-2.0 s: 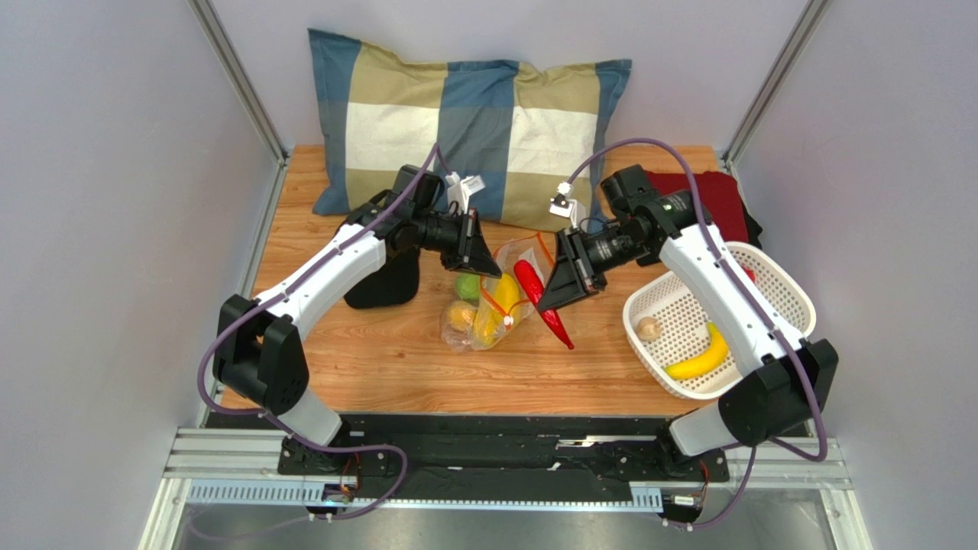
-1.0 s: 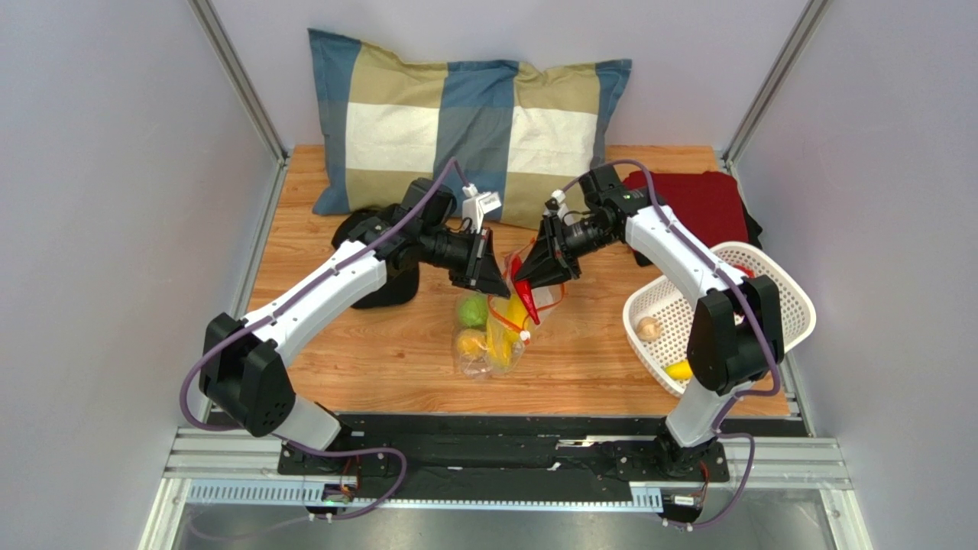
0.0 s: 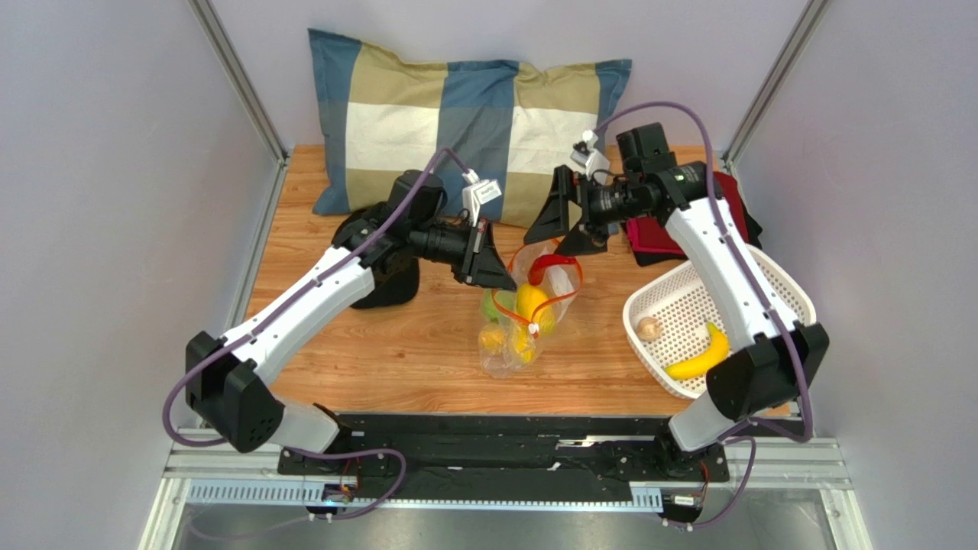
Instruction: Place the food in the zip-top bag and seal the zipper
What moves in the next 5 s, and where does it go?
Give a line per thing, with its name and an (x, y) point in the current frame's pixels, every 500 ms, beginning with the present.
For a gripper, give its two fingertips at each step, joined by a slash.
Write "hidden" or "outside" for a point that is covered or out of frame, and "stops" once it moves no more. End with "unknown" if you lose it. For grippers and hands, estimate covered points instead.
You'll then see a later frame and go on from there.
long red chili pepper: (549, 269) (540, 295) (541, 291) (546, 290) (553, 310) (549, 313) (544, 316) stops
plump red fruit: hidden (737, 284) hidden hidden hidden (737, 284) (737, 284) (737, 284) (735, 283) (713, 255) (659, 206)
green lime: (498, 304) (486, 316) (499, 308) (524, 301) hidden hidden hidden hidden hidden hidden (523, 309)
oblong yellow vegetable: (530, 318) (521, 331) (528, 326) (545, 318) (528, 323) (523, 324) (518, 325) (517, 325) (518, 326) (516, 325) (509, 323)
small orange-yellow fruit: (492, 339) (480, 350) (492, 343) (547, 347) (555, 345) (547, 346) (539, 350) (539, 350) (539, 350) (537, 351) (528, 352)
robot's left gripper: (517, 288)/(517, 288) (510, 290)/(510, 290) (510, 289)/(510, 289) (500, 294)/(500, 294) (496, 297)/(496, 297) (497, 293)/(497, 293) (500, 289)/(500, 289) (499, 292)/(499, 292) (497, 296)/(497, 296) (497, 291)/(497, 291) (501, 286)/(501, 286)
robot's right gripper: (525, 240)/(553, 253) (569, 272)/(586, 266) (569, 289)/(584, 289) (568, 261)/(568, 261) (573, 255)/(574, 254) (638, 211)/(673, 209) (710, 280)/(757, 290) (721, 287)/(764, 300) (718, 284)/(747, 294) (722, 263)/(742, 270) (643, 219)/(659, 214)

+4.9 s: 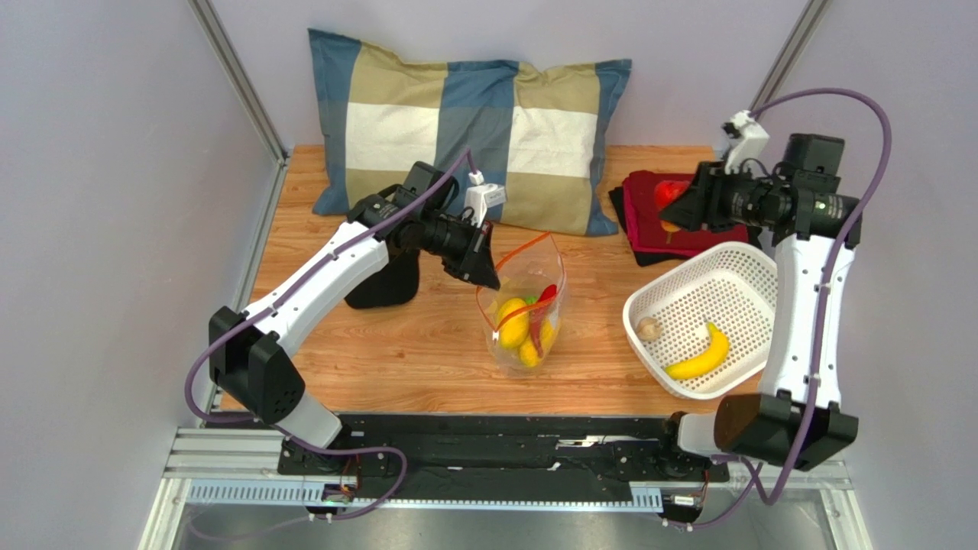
long red chili pepper: (539, 318) (514, 318) (513, 328) (511, 326) (510, 327) (510, 327) (510, 327) (510, 327) hidden hidden hidden
plump red fruit: (672, 199) (563, 254) (524, 309) (535, 302) stops
beige garlic bulb: (648, 328) (648, 328) (648, 328) (648, 328) (648, 328) (652, 326) (647, 300) (601, 227) (526, 341) stops
green lime: (527, 309) (497, 309) (502, 310) (510, 305) stops
oblong yellow vegetable: (512, 322) (486, 325) (493, 328) (492, 320) stops
small orange-yellow fruit: (532, 351) (501, 357) stops
robot's right gripper: (662, 214)/(679, 212) (559, 278)/(568, 265) (528, 317)/(549, 290) (628, 252)/(659, 245) (653, 323)/(683, 322) (644, 327)/(668, 325) (665, 318)/(675, 319) (615, 220)/(623, 216) (546, 310)/(566, 287) (644, 255)/(677, 249) (702, 338)/(742, 344)

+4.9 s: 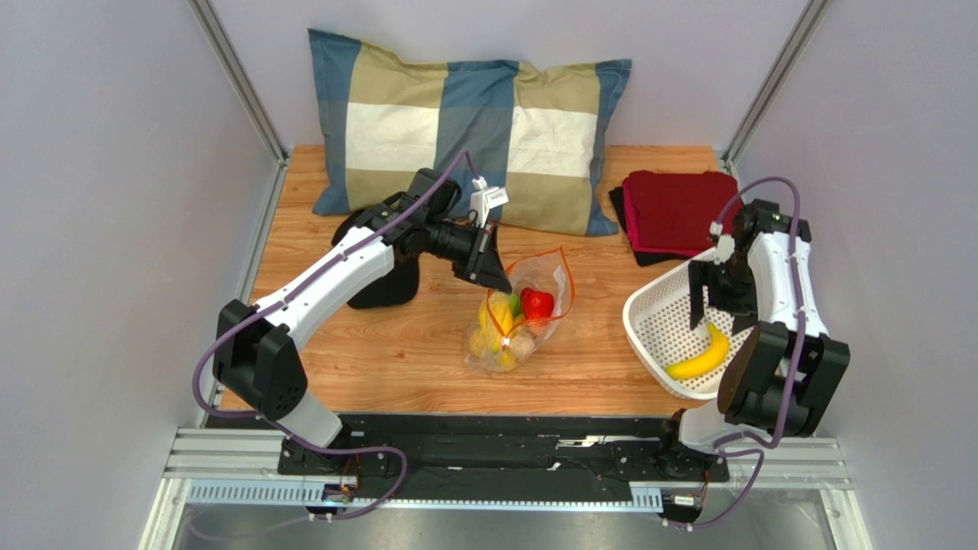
plump red fruit: (536, 304) (536, 305) (536, 306) (536, 306) (536, 306) (532, 303) (529, 302) (527, 302) (520, 300) (515, 302) (521, 315)
yellow banana: (701, 357) (702, 358) (701, 349) (661, 265) (592, 250) (549, 293) (536, 312) (523, 328) (521, 331) (520, 332) (522, 343)
small orange-yellow fruit: (503, 359) (503, 359) (503, 359) (503, 359) (503, 359) (499, 356) (497, 353) (478, 339) (468, 333) (466, 337) (470, 349)
robot's left gripper: (512, 290)/(512, 290) (511, 292)/(511, 292) (511, 293)/(511, 293) (510, 293)/(510, 293) (510, 293)/(510, 293) (508, 287)/(508, 287) (507, 284)/(507, 284) (504, 280)/(504, 280) (502, 281)/(502, 281) (502, 297)/(502, 297) (463, 261)/(483, 276)
robot's right gripper: (693, 327)/(732, 331) (709, 347)/(747, 356) (712, 337)/(726, 342) (687, 229)/(702, 232) (600, 216)/(615, 212) (543, 264)/(554, 254) (530, 283)/(539, 270) (520, 294)/(544, 269) (562, 276)/(592, 259) (547, 315)/(547, 315) (540, 321)/(540, 321)

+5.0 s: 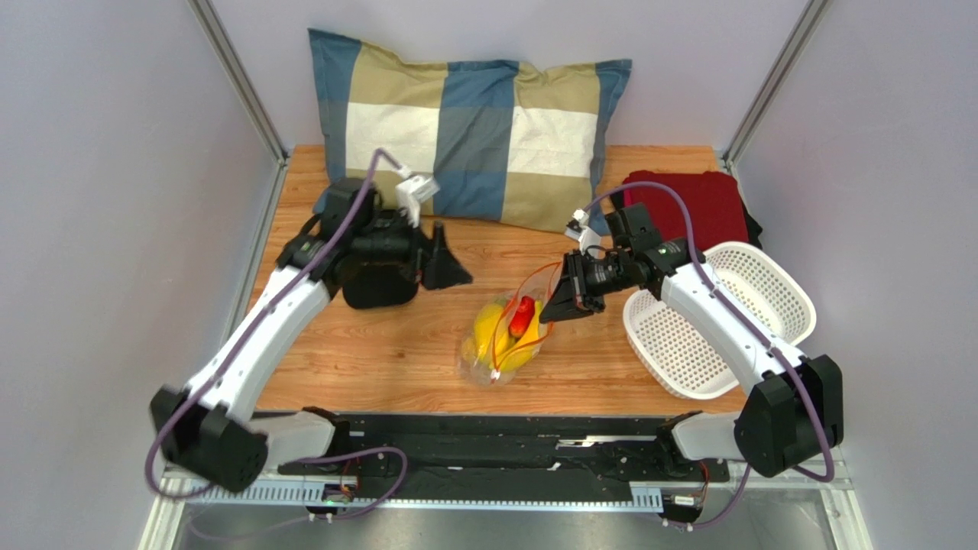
clear zip-top bag with orange zipper: (509, 325) (501, 315) (503, 307) (500, 298) (480, 336) (480, 371) (480, 386) (506, 342) (515, 324) (512, 325) (515, 334)
long red chili pepper: hidden hidden hidden hidden hidden hidden (503, 403) (508, 365) (503, 353) (499, 354) (500, 363)
plump red fruit: (521, 316) (514, 303) (507, 295) (504, 290) (491, 318) (502, 346) (500, 360) (522, 330) (529, 319) (529, 321) (530, 328)
beige garlic bulb: hidden hidden hidden (484, 347) (476, 373) (479, 404) (481, 411) (480, 365) (473, 347) (467, 343) (469, 352)
yellow banana: (523, 344) (518, 330) (518, 322) (509, 312) (493, 343) (497, 376) (498, 382) (508, 345) (503, 334) (504, 337) (503, 348)
oblong yellow vegetable: (491, 332) (484, 322) (480, 315) (475, 303) (460, 342) (455, 385) (456, 395) (482, 341) (486, 321) (486, 321) (490, 329)
small orange-yellow fruit: (471, 350) (469, 342) (474, 336) hidden (446, 374) (446, 398) (447, 404) hidden hidden hidden hidden
robot's left gripper: (453, 263)/(474, 279) (443, 324)/(454, 358) (483, 342)/(496, 383) (477, 330)/(477, 330) (469, 345)/(469, 345) (478, 374)/(478, 374) (479, 384)/(479, 384) (448, 316)/(459, 353) (454, 296)/(467, 320) (470, 298)/(471, 299) (474, 317)/(474, 317)
robot's right gripper: (539, 320)/(539, 320) (528, 294)/(528, 294) (524, 285)/(524, 285) (528, 279)/(530, 282) (548, 266)/(569, 256) (523, 351)/(511, 293) (499, 361)/(489, 342) (503, 313)/(503, 313) (497, 315)/(497, 315) (496, 308)/(496, 308) (510, 291)/(519, 260)

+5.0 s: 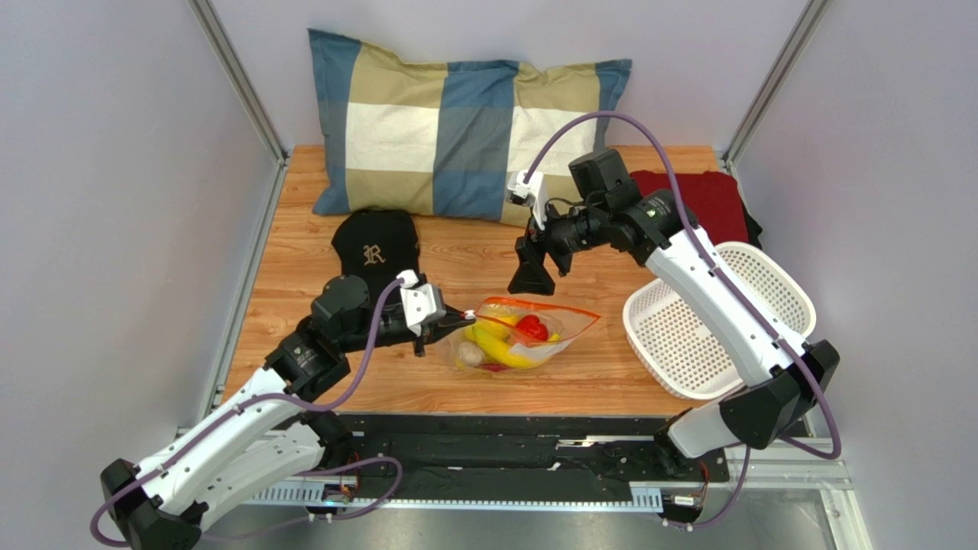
clear zip-top bag with orange zipper: (515, 335) (518, 338) (518, 339) (515, 338) (501, 339) (482, 331) (477, 321) (491, 303) (509, 270) (515, 236) (518, 215)
long red chili pepper: (500, 364) (501, 365) (501, 365) (497, 364) (481, 366) (468, 359) (466, 351) (487, 336) (516, 302) (525, 262) (523, 238)
plump red fruit: (530, 328) (532, 333) (532, 333) (530, 332) (516, 334) hidden hidden (527, 318) (539, 297) (547, 260) (547, 241)
beige garlic bulb: (469, 353) (471, 354) (471, 354) (468, 350) (451, 350) (440, 342) (437, 334) (450, 322) (473, 291) (483, 253) (486, 228)
yellow banana: (503, 348) (504, 350) (503, 350) (501, 348) (490, 351) (481, 343) (478, 333) (491, 317) (514, 280) (521, 241) (522, 217)
green lime: hidden hidden hidden hidden hidden hidden hidden hidden (536, 306) (537, 280) (532, 261)
oblong yellow vegetable: (491, 330) (492, 332) (492, 332) (491, 327) (478, 327) (465, 320) (461, 313) (472, 324) (497, 316) (507, 279) (505, 252)
small orange-yellow fruit: hidden hidden hidden hidden hidden hidden hidden (463, 299) (473, 281) (486, 247) (490, 229)
robot's left gripper: (475, 318)/(475, 318) (481, 317)/(481, 317) (481, 317)/(481, 317) (476, 311)/(476, 311) (464, 308)/(464, 308) (449, 294)/(449, 294) (431, 279)/(431, 279) (436, 269)/(436, 269) (454, 238)/(454, 238) (465, 191)/(465, 191) (435, 154)/(466, 167)
robot's right gripper: (509, 290)/(517, 257) (488, 322)/(482, 279) (476, 316)/(473, 288) (472, 309)/(472, 307) (481, 306)/(481, 305) (515, 311)/(515, 310) (560, 304)/(560, 303) (574, 290)/(574, 289) (580, 231)/(581, 230) (583, 192)/(584, 191) (577, 190)/(606, 164)

